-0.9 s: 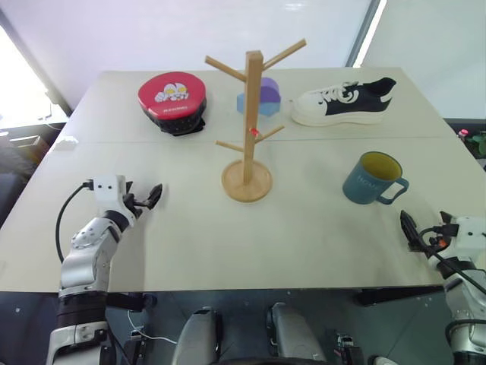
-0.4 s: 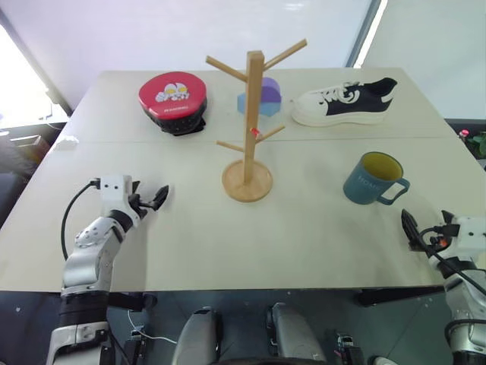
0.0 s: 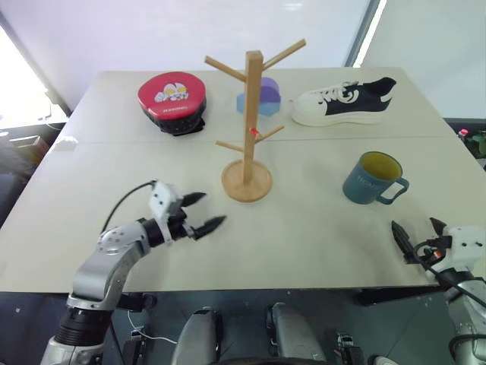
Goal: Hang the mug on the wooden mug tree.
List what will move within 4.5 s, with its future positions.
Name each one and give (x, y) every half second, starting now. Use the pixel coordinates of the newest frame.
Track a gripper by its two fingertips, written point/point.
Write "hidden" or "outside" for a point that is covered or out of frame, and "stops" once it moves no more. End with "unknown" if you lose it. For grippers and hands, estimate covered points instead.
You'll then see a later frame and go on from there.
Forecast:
teal mug with yellow interior: (374, 178) (374, 178) (374, 178) (374, 185) (310, 187) (255, 178) (244, 165) (240, 159) (242, 157) (255, 157)
left gripper: (207, 194)/(226, 216) (257, 207)/(270, 244) (260, 206)/(272, 244) (261, 206)/(273, 243) (229, 191)/(245, 222) (197, 171)/(215, 199) (190, 160)/(208, 188) (190, 150)/(207, 180) (190, 141)/(206, 172) (178, 139)/(197, 164)
right gripper: (392, 221)/(430, 217) (384, 198)/(422, 201) (385, 193)/(414, 196) (390, 195)/(403, 195) (327, 178)/(331, 173) (270, 155)/(273, 149) (259, 141)/(262, 135) (255, 135)/(259, 129) (253, 136)/(257, 130) (275, 145)/(285, 121)

